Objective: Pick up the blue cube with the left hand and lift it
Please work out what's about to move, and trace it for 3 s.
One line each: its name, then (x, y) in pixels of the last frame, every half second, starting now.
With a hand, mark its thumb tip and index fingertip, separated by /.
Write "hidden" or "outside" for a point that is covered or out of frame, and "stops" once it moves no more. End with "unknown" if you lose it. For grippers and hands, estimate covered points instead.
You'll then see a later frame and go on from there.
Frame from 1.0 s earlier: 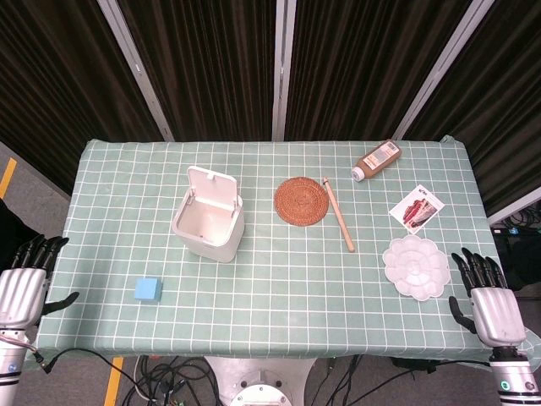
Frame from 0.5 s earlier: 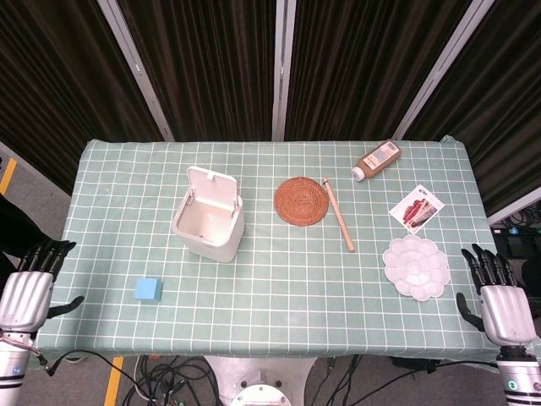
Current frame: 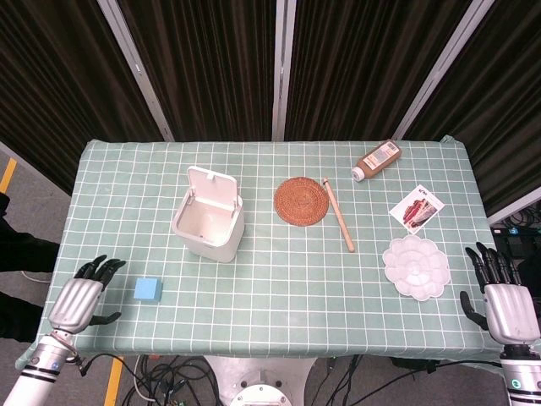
blue cube: (148, 290) (148, 290) (148, 290) (143, 284) (135, 239) (182, 216) (205, 219)
left robot hand: (120, 314)/(125, 262) (138, 309)/(145, 266) (151, 302)/(155, 273) (149, 295)/(148, 270) (143, 251)/(140, 225) (186, 228)/(188, 193) (200, 225)/(205, 165)

